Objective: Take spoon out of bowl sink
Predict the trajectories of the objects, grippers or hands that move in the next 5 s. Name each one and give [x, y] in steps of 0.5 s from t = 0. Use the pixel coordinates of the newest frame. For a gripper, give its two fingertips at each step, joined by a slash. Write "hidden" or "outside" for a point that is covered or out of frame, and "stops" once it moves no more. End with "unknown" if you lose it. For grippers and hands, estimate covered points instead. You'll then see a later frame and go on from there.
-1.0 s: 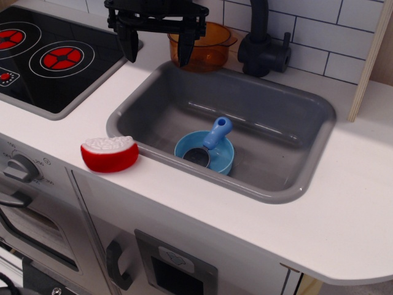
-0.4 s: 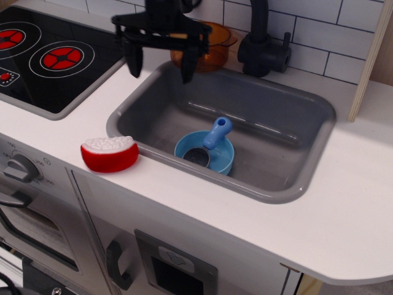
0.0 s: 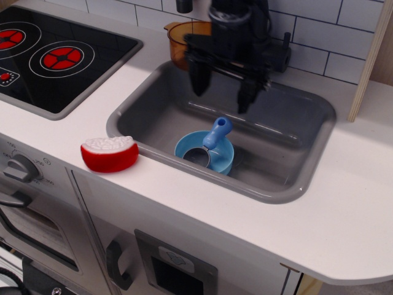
blue-handled gray spoon: [209, 143] [209, 143] [209, 143] [209, 143] [212, 143] [194, 108] [157, 92] [158, 110] [164, 127] [168, 133] [168, 133]
black robot gripper: [199, 95]/[242, 113] [203, 102]/[238, 123] [204, 116]/[238, 138] [208, 126]/[233, 143] [213, 130]/[232, 141] [195, 93]/[215, 102] [158, 77]/[178, 86] [159, 96]/[178, 105] [164, 116]/[183, 125] [154, 109]/[188, 125] [149, 92]/[187, 106]

